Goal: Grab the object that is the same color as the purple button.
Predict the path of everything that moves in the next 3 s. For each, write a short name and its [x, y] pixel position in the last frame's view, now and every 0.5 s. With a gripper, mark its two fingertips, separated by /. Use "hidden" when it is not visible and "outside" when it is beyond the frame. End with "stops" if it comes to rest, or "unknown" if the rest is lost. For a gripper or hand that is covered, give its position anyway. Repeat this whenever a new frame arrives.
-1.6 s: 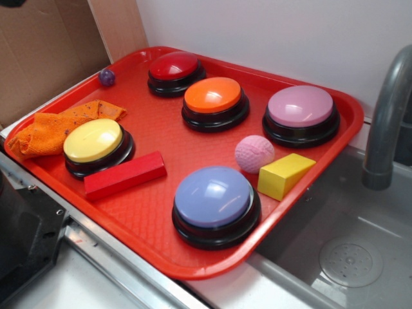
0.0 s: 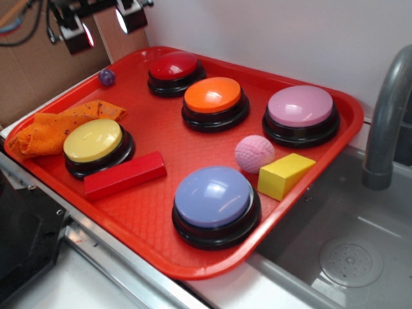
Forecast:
small purple ball: [107, 77] [107, 77] [107, 77] [112, 71] [119, 60] [129, 50] [149, 41]
robot's right gripper: [86, 47]/[128, 29] [97, 77]/[130, 59] [94, 84]/[124, 67] [97, 88]/[124, 71] [102, 85]/[122, 75] [122, 52]/[146, 48] [144, 46]/[167, 46]

